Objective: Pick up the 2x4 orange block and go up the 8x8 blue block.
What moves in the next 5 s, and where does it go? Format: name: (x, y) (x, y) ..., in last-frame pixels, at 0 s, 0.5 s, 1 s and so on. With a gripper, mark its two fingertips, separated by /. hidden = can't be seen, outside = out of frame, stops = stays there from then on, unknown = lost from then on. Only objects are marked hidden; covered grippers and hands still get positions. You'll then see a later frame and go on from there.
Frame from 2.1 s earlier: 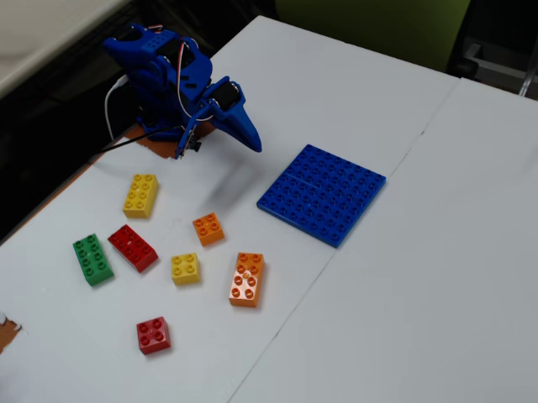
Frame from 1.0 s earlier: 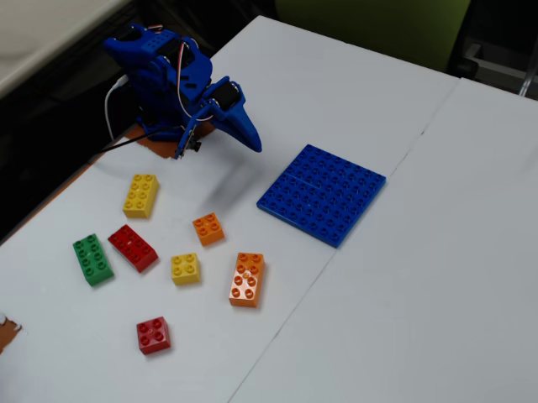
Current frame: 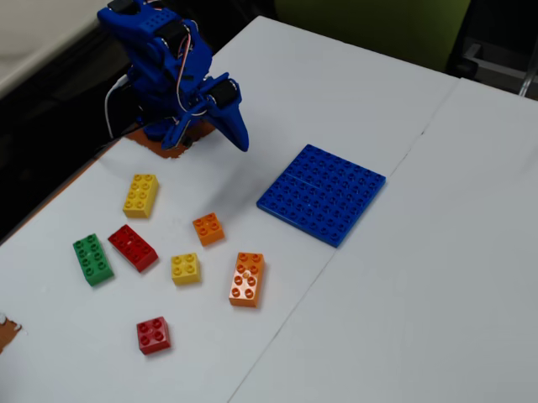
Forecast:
orange 2x4 block: (246, 280) (246, 280) (246, 280) (246, 280) (246, 280) (246, 280) (246, 280) (246, 280) (243, 280) (239, 273) (231, 242)
gripper: (246, 151)/(246, 151) (231, 158)/(231, 158) (202, 198)/(202, 198) (199, 241)/(199, 241) (210, 269)/(210, 269) (221, 273)/(244, 275) (227, 279)/(256, 282) (234, 283)/(262, 285) (235, 285)/(255, 287) (231, 281)/(251, 282) (218, 252)/(238, 251)

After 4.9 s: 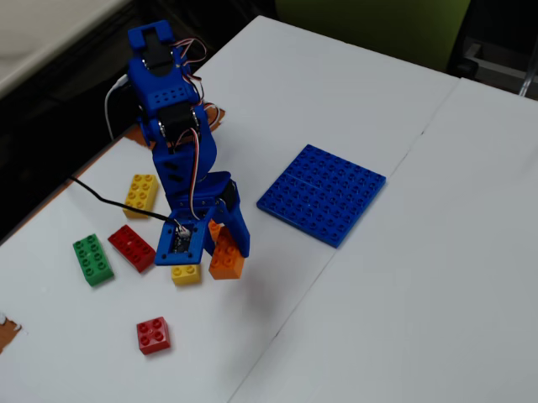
orange 2x4 block: (229, 253) (238, 201) (272, 170) (298, 154) (305, 155) (309, 153) (310, 156) stops
gripper: (220, 259)/(240, 260) (230, 209)/(251, 204) (263, 180)/(283, 170) (289, 166)/(306, 154) (299, 168)/(314, 155) (304, 164)/(319, 152) (305, 166)/(319, 153) stops

